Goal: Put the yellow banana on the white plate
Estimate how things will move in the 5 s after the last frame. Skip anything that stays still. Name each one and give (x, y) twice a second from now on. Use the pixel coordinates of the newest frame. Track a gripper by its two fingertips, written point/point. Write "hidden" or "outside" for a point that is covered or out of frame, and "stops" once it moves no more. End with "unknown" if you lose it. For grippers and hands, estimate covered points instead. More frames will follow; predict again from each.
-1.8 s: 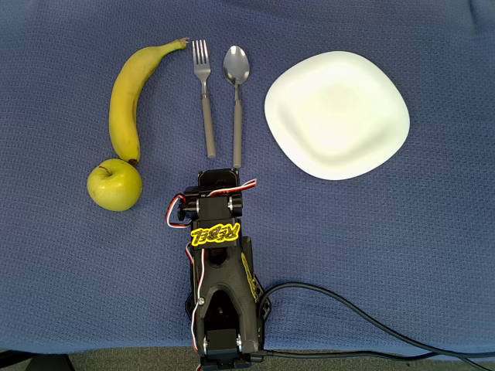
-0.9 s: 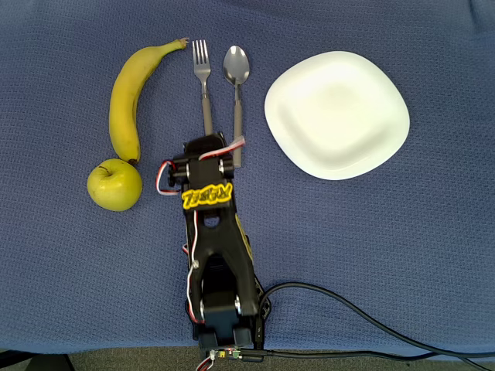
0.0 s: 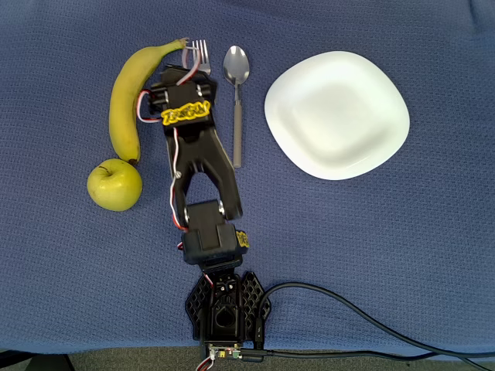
black robot gripper: (184, 111)/(189, 109) (163, 98)/(170, 98) (133, 92)/(147, 94) (116, 94)/(145, 99) (114, 94)/(155, 104) (120, 93)/(166, 107) (113, 99)/(156, 114) (111, 101)/(150, 115) (113, 102)/(145, 112) (114, 101)/(142, 110) (114, 97)/(143, 105)

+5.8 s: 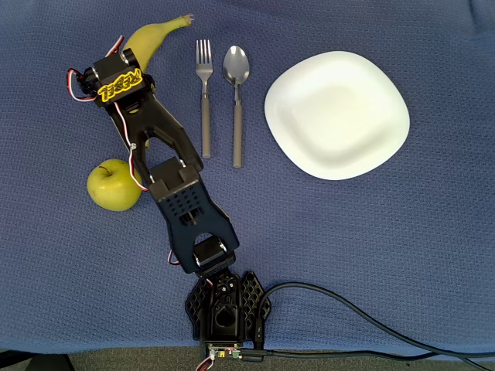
yellow banana: (135, 74) (178, 67) (242, 66) (294, 91) (345, 116) (370, 116) (372, 111) (357, 98) (347, 98) stops
black robot gripper: (114, 90)/(144, 98) (155, 82)/(183, 95) (211, 80)/(235, 99) (260, 95)/(276, 117) (308, 109)/(318, 134) (334, 103)/(339, 130) (337, 98)/(342, 124) (321, 88)/(328, 113) (312, 86)/(321, 111) stops

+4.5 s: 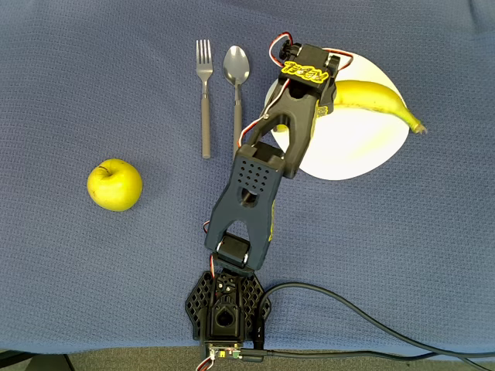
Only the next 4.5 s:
black robot gripper: (311, 89)/(319, 114) (311, 89)/(320, 115) (311, 87)/(321, 117) (311, 86)/(322, 119) (307, 85)/(319, 121) (286, 90)/(295, 122) (255, 106)/(262, 132) (222, 152)/(225, 162) (213, 181)/(217, 182) (216, 189)/(220, 189)

